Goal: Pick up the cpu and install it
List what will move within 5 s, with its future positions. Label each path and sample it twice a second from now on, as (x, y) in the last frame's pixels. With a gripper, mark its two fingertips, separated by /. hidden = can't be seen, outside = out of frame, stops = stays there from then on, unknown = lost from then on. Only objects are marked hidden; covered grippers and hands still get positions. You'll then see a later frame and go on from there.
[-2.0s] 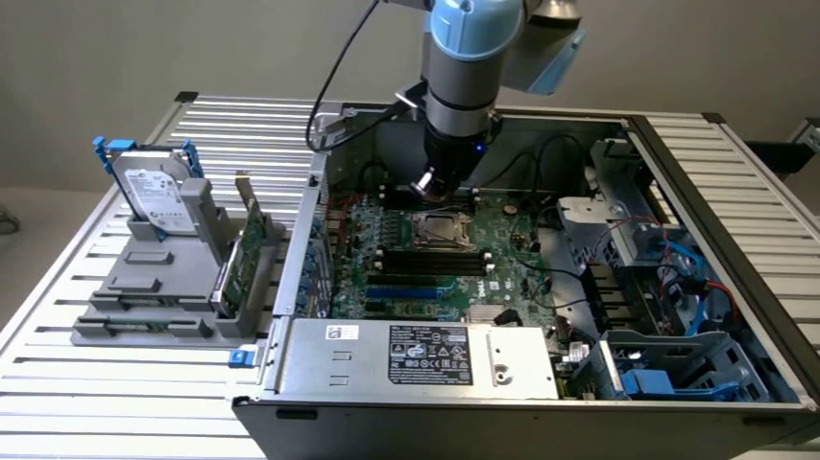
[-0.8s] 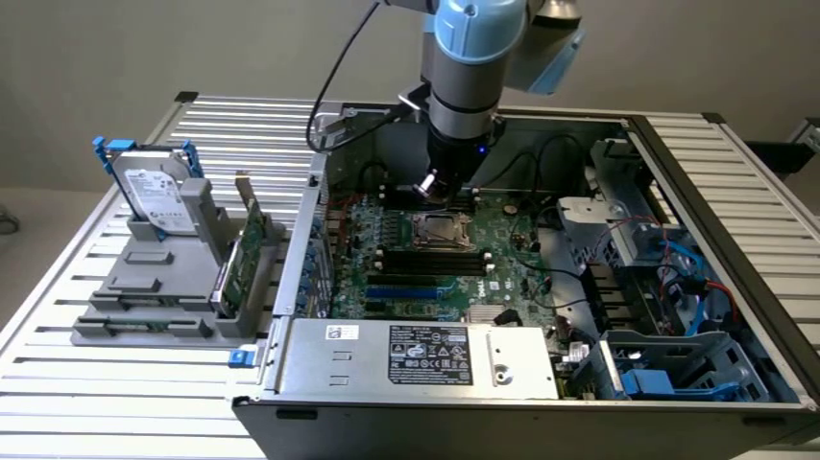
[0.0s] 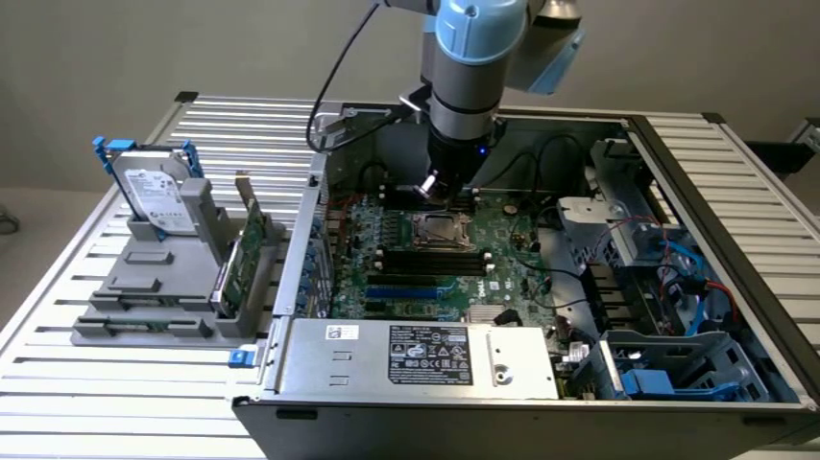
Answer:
gripper: (447, 204)/(447, 204) (448, 205)/(447, 205) (448, 206)/(448, 206) (449, 206)/(448, 206) (449, 206)/(448, 206) (445, 204)/(445, 204) (436, 200)/(435, 200) (426, 195)/(426, 195) (418, 188)/(417, 188) stops

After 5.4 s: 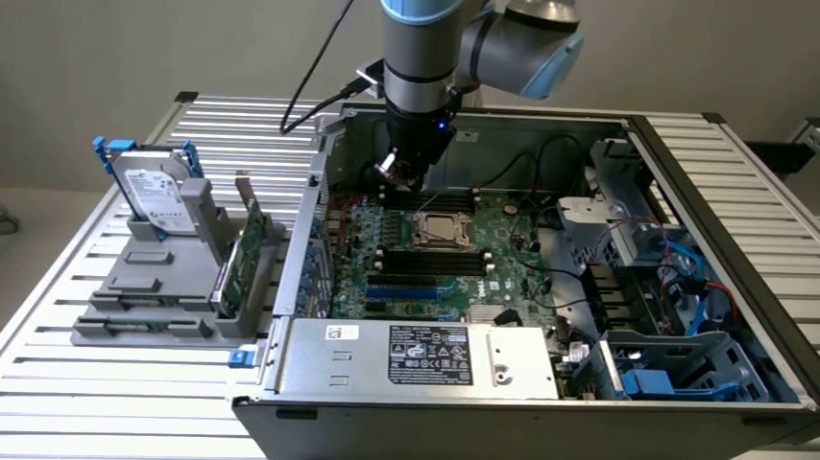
gripper: (414, 186)/(414, 187) (414, 188)/(414, 188) (414, 191)/(414, 191) (415, 196)/(415, 196) (415, 198)/(415, 198) stops

